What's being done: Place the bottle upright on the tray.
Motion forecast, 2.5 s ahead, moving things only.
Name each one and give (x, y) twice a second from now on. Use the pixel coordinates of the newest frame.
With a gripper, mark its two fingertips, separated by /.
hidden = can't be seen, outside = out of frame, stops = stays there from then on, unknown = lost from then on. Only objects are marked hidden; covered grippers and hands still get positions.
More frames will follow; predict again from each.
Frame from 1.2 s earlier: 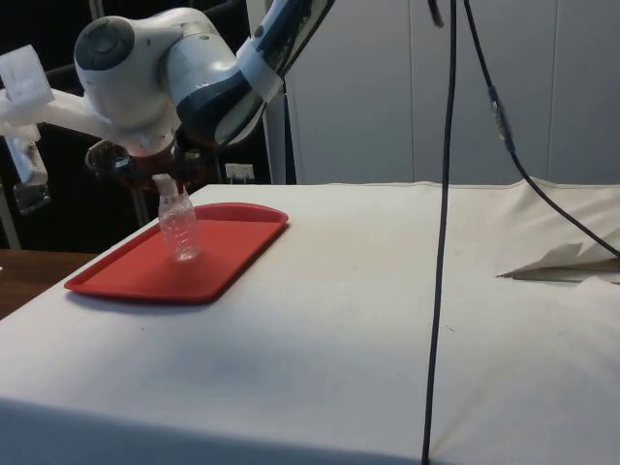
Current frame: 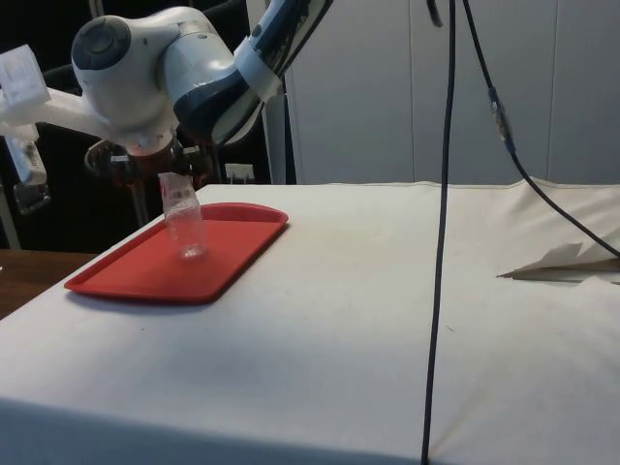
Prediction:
robot gripper: (130, 192)/(204, 185) (128, 192)/(202, 185) (118, 174)/(198, 168) (113, 142)/(191, 136) (107, 110)/(185, 104) (102, 78)/(179, 72)

